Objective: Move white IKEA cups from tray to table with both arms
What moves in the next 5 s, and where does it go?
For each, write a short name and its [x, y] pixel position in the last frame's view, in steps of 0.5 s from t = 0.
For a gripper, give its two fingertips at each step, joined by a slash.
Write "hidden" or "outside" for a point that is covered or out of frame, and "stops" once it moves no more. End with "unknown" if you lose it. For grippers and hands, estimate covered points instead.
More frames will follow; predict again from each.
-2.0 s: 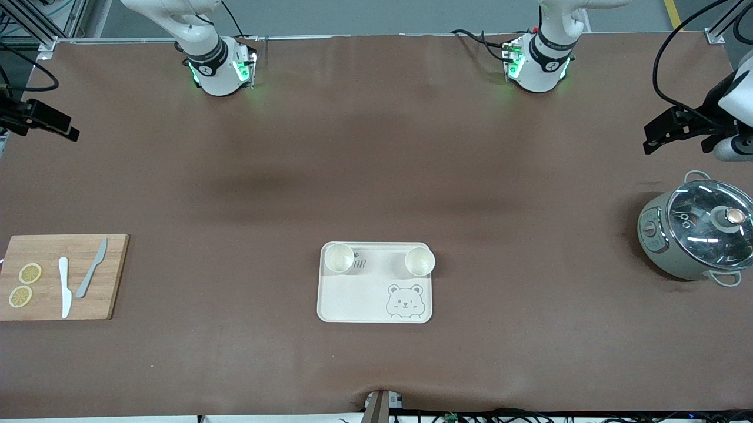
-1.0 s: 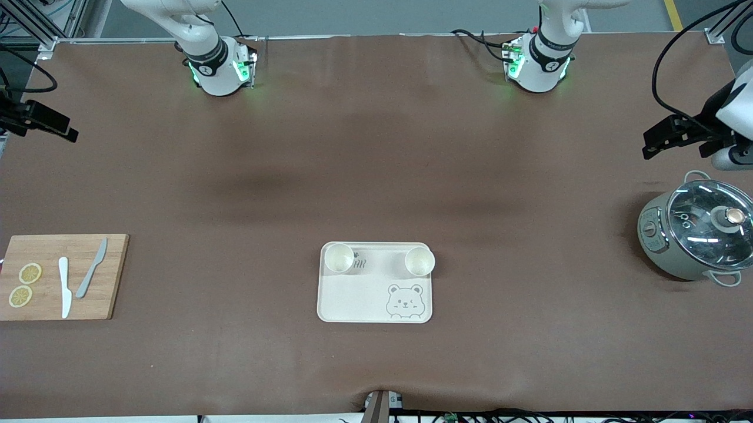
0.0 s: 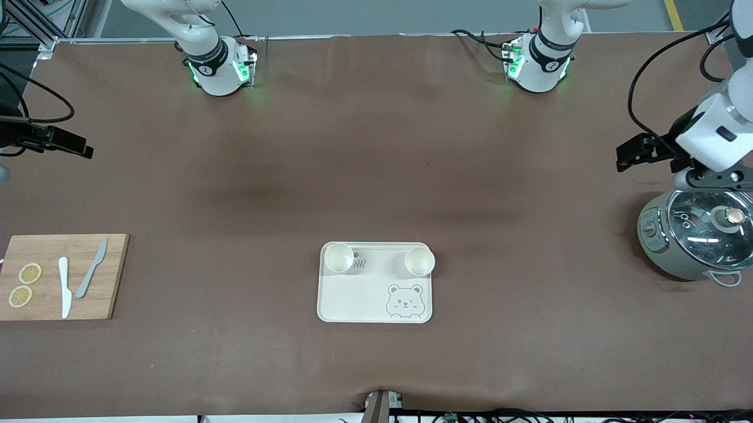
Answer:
robot's left gripper: [620, 168]/[669, 169] [567, 189]/[614, 195] [529, 217]/[573, 222] [486, 244]/[525, 242] [467, 247]/[505, 244] [450, 254]/[486, 250] [443, 252]/[479, 249] [441, 255]/[476, 252] [430, 261]/[463, 259] [426, 261]/[447, 260] [429, 259]/[431, 259]
robot's right gripper: [46, 148]/[90, 154] [46, 148]/[90, 154] [45, 148]/[89, 154] [43, 149]/[87, 154] [69, 174]/[110, 178] [107, 203]/[144, 207] [156, 216]/[187, 223] [221, 214]/[250, 226] [220, 214]/[248, 228] [237, 215]/[264, 231] [281, 220]/[305, 239]

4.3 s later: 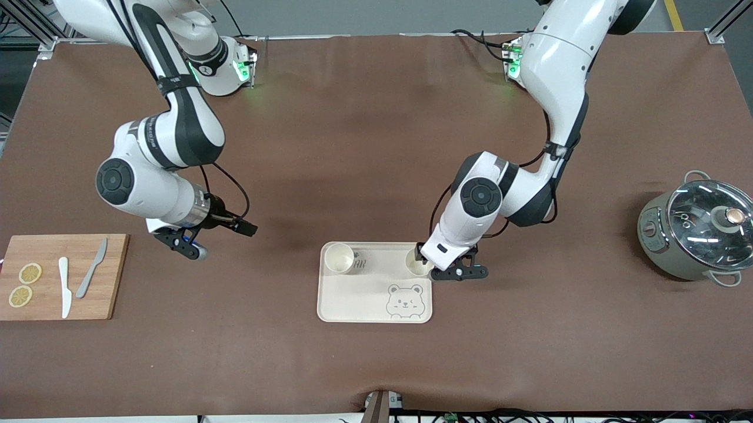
white cup: [339, 258] [339, 258] [339, 258] [339, 258] [339, 259] [340, 260] [311, 254] [251, 229] [216, 209] [195, 195] [184, 188]
white cup: [420, 261] [422, 262] [423, 263] [427, 265] [475, 265] [516, 251] [541, 239] [545, 233] [542, 238] [542, 246] [543, 251]
robot's left gripper: [424, 261]/[452, 260] [428, 259]/[439, 259] [428, 261]/[429, 260] [437, 264]/[438, 264] [496, 267]/[497, 267] [529, 250]/[530, 250] [561, 238]/[562, 238] [555, 232]/[556, 231] [550, 231]/[551, 230] [555, 242]/[556, 242] [547, 252]/[554, 250]
robot's right gripper: [227, 215]/[254, 230] [265, 217]/[290, 235] [289, 227]/[312, 248] [304, 239]/[326, 261] [322, 242]/[338, 258] [335, 251]/[336, 252] [306, 251]/[307, 252] [241, 225]/[242, 226] [182, 173]/[183, 173] [171, 180]/[172, 180] [166, 186]/[167, 186]

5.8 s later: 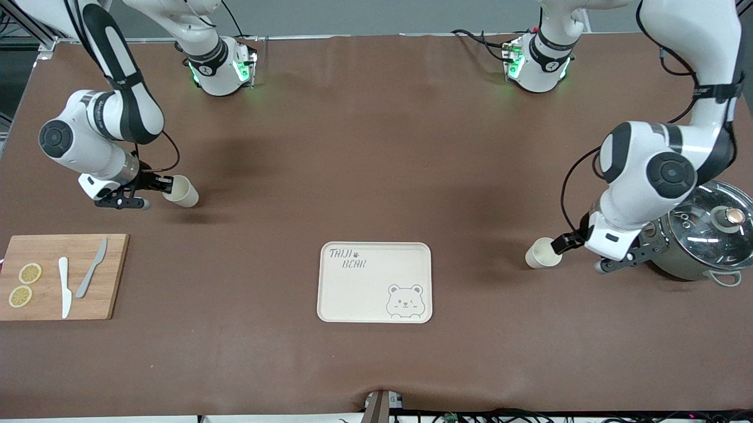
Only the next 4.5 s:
robot's left gripper: [558, 252]/[592, 241] [608, 235]/[648, 220] [659, 192]/[707, 178] [678, 164]/[731, 154] [647, 145]/[695, 139] [641, 148]/[688, 142] [644, 145]/[692, 140] [650, 147]/[699, 141] [650, 142]/[699, 137] [650, 136]/[700, 130]
robot's right gripper: [167, 191]/[168, 191] [164, 191]/[166, 191] [132, 185]/[156, 185] [38, 190]/[85, 185] [12, 143]/[65, 139] [28, 139]/[79, 136] [21, 132]/[73, 131] [19, 132]/[71, 131] [11, 130]/[64, 130] [11, 130]/[63, 130]

